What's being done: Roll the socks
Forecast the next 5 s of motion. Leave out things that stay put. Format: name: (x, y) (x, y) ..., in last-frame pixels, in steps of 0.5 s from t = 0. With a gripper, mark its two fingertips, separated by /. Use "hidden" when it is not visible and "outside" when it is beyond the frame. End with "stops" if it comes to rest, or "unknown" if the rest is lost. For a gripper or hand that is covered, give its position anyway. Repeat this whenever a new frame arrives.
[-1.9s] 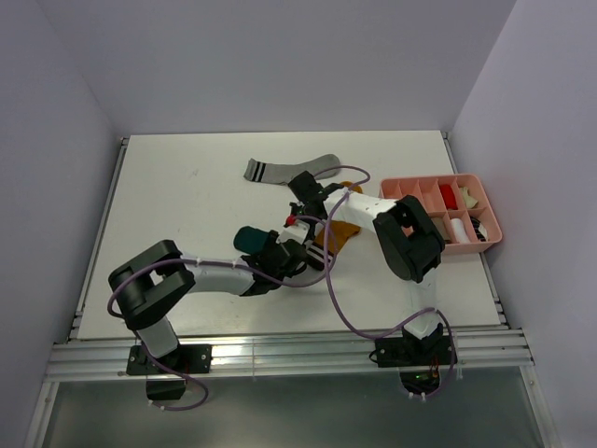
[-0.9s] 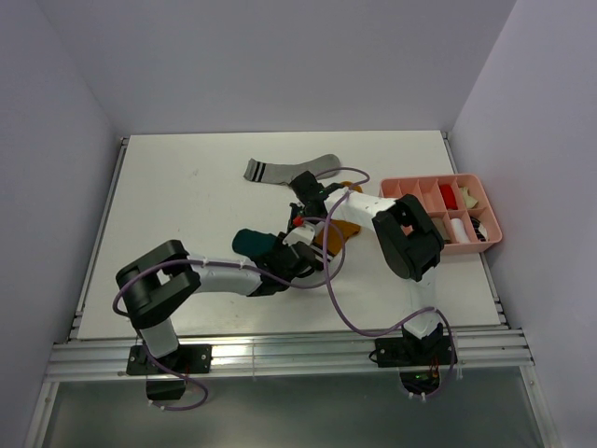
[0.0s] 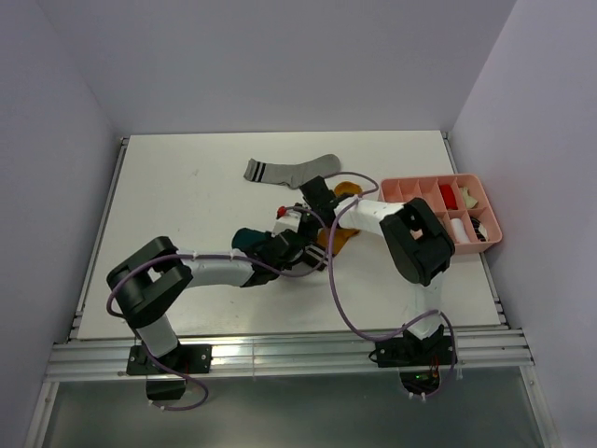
dark green sock: (260, 243) (255, 245) (250, 248) (246, 249) (251, 250) (261, 248) stops
robot's left gripper: (283, 252)/(283, 252) (272, 248)/(272, 248) (259, 250)/(259, 250) (256, 253)/(256, 253) (256, 253)/(256, 253) (257, 250)/(267, 245) (270, 247)/(288, 250) (280, 250)/(293, 254) (278, 250)/(291, 253) (283, 252)/(283, 252) (271, 246)/(271, 246)
robot's right gripper: (283, 243)/(288, 246) (288, 219)/(301, 227) (274, 233)/(286, 240) (256, 241)/(268, 246) (261, 245)/(261, 245) (277, 243)/(277, 243) (285, 245)/(285, 245) (286, 246)/(286, 246) (286, 246)/(286, 246) (283, 245)/(289, 247) (283, 225)/(298, 233)

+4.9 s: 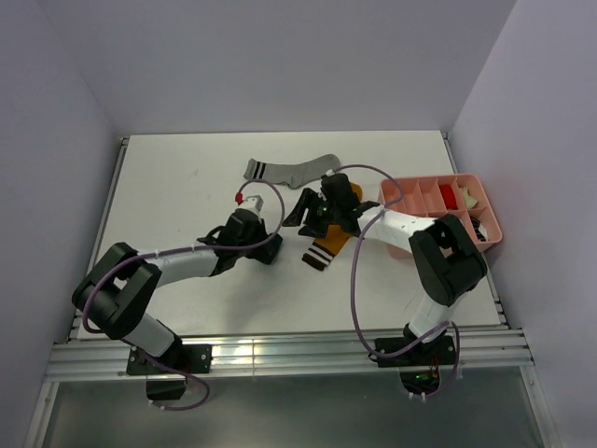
dark green sock: (264, 247) (258, 245) (259, 245) (264, 245) (272, 246) hidden (279, 243) (278, 242) stops
robot's left gripper: (272, 246)/(272, 246) (261, 244)/(261, 244) (263, 244)/(263, 244) (261, 245)/(264, 243) (259, 242)/(273, 242) (274, 253)/(289, 259) (283, 255)/(283, 255) (278, 248)/(278, 248) (274, 244)/(274, 244) stops
robot's right gripper: (283, 224)/(298, 232) (273, 237)/(286, 244) (266, 240)/(277, 246) (271, 242)/(271, 242) (280, 245)/(280, 245) (287, 248)/(287, 248) (288, 246)/(293, 248) (290, 233)/(304, 242) (285, 229)/(297, 239) (278, 232)/(287, 239) (282, 235)/(282, 235)

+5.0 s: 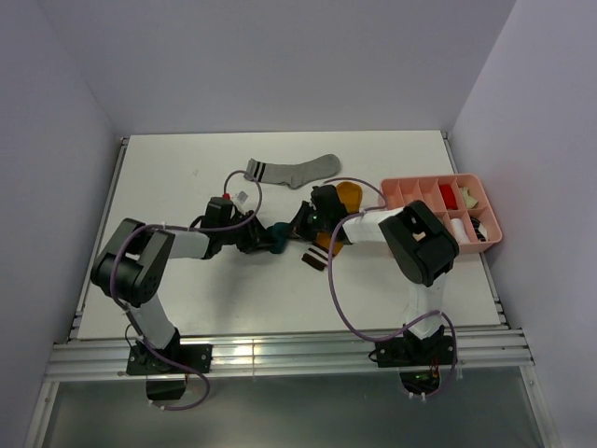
dark green sock: (278, 238) (280, 239) hidden hidden hidden (274, 239) (270, 238) (270, 238) (275, 232) (290, 219) (384, 160)
robot's left gripper: (271, 246)/(277, 242) (262, 244)/(281, 245) (276, 244)/(293, 250) (284, 249)/(285, 250) (281, 248)/(281, 248) (268, 245)/(268, 245) (264, 246)/(264, 246) (266, 245)/(266, 245) (266, 247)/(271, 243) (241, 228)/(257, 220) (180, 178)/(211, 167)
robot's right gripper: (282, 235)/(282, 235) (286, 238)/(286, 238) (289, 242)/(289, 242) (289, 242)/(289, 242) (284, 239)/(295, 245) (277, 224)/(291, 233) (267, 237)/(283, 243) (260, 233)/(274, 237) (265, 234)/(275, 234) (283, 216)/(292, 215) (383, 155)/(393, 157)

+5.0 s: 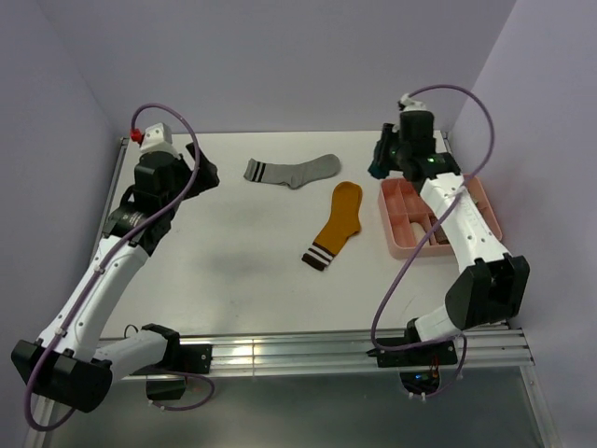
dark green sock: (380, 161) (428, 167) (432, 183) (430, 194) stops
mustard sock with striped cuff: (337, 226) (337, 226) (337, 226) (337, 226) (337, 226) (337, 226) (337, 226) (337, 226) (337, 226) (337, 226) (301, 225)
robot's left gripper: (184, 178)/(214, 167) (155, 198)/(189, 185) (162, 200)/(194, 187) (164, 198)/(196, 185) (166, 199)/(197, 186) (168, 200)/(199, 187) (169, 199)/(201, 186) (173, 200)/(204, 188) (179, 204)/(209, 190) (191, 224)/(219, 210) (191, 234)/(220, 220)
robot's right gripper: (377, 157)/(387, 158) (430, 169)/(440, 170) (428, 181)/(438, 180) (427, 194)/(436, 192) (425, 202)/(434, 201) (423, 199)/(434, 198) (420, 196)/(438, 193) (421, 179)/(441, 178) (350, 176)/(365, 174) (321, 246)/(332, 245) (276, 247)/(286, 245)

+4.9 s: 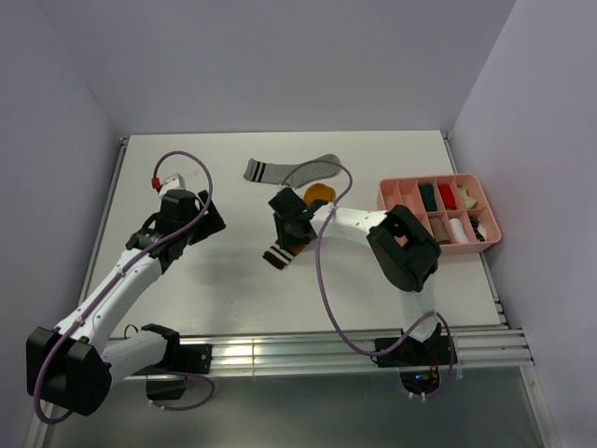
mustard sock with striped cuff: (302, 225) (290, 227) (290, 227) (290, 227) (290, 227) (290, 227) (288, 230) stops
robot's left gripper: (192, 233)/(220, 219) (186, 236)/(215, 222) (179, 238)/(208, 223) (176, 240)/(205, 225) (176, 241)/(205, 225) (177, 241)/(206, 226) (190, 242)/(217, 228) (203, 255)/(227, 241) (216, 265)/(232, 255) (225, 269)/(238, 260) (239, 266)/(249, 259)
robot's right gripper: (283, 247)/(293, 245) (267, 257)/(283, 249) (258, 274)/(269, 262) (256, 272)/(266, 260) (254, 269)/(264, 257) (256, 263)/(258, 261) (251, 269)/(251, 269) (255, 269)/(255, 269) (256, 260)/(256, 260) (261, 266)/(261, 266) (262, 266)/(262, 266)

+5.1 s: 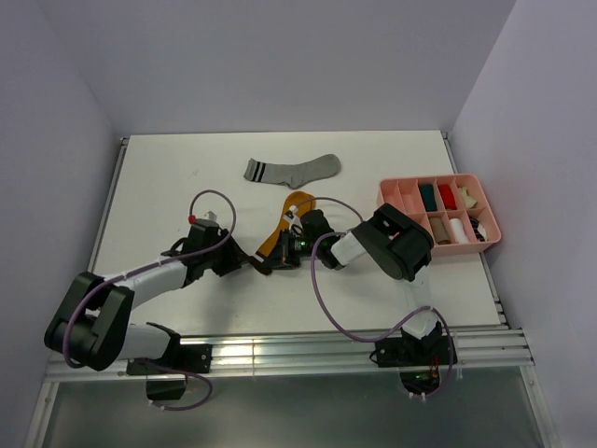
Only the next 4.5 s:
robot's left gripper: (240, 265)/(249, 259) (251, 260)/(257, 257) (258, 255)/(258, 255) (258, 254)/(258, 254) (258, 254)/(258, 254) (258, 254)/(258, 254) (252, 253)/(258, 251) (239, 246)/(253, 234) (251, 272)/(262, 261) (257, 272)/(265, 263)
robot's right gripper: (262, 266)/(262, 266) (262, 266)/(262, 266) (263, 258)/(269, 258) (266, 266)/(277, 258) (261, 274)/(270, 263) (262, 266)/(264, 264) (265, 267)/(265, 267) (273, 271)/(273, 271) stops

